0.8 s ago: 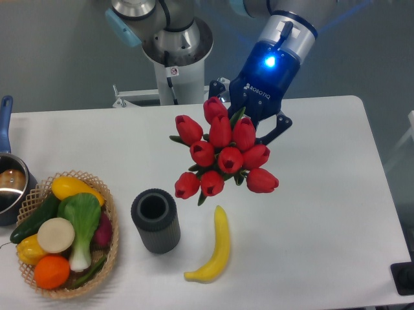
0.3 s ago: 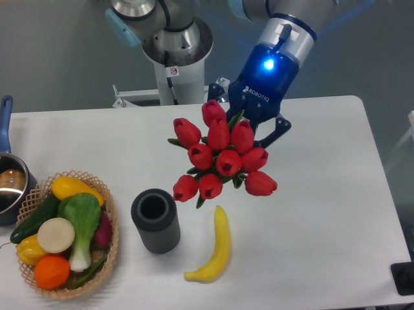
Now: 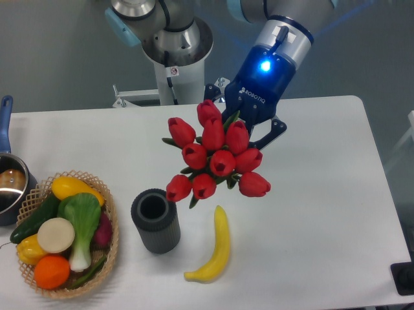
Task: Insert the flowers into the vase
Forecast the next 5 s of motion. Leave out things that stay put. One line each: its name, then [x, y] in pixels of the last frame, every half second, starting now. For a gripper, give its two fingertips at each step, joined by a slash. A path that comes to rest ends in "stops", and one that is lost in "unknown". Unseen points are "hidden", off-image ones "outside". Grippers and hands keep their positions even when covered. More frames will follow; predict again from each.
red tulip bouquet: [217, 156] [195, 164] [176, 172] [151, 177] [125, 174] [118, 165] [122, 164] [121, 174] [127, 185] [135, 195] [142, 201]
gripper: [226, 169]/[203, 156] [206, 173]/[184, 159] [195, 184]/[173, 169] [175, 190]/[154, 174] [143, 192]/[124, 174] [139, 186]/[122, 168] [147, 183]/[132, 166] [144, 188]/[129, 171] [147, 200]/[133, 183] [157, 209]/[144, 192] [161, 212]/[148, 195]

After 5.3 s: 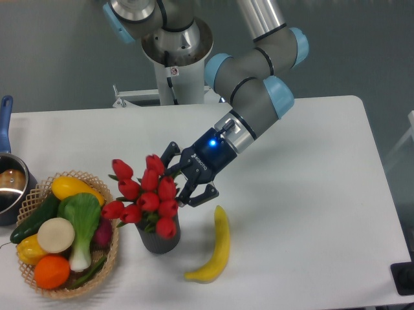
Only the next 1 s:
gripper: [166, 210]/[151, 191] [180, 212]/[153, 180] [217, 187]/[186, 164]

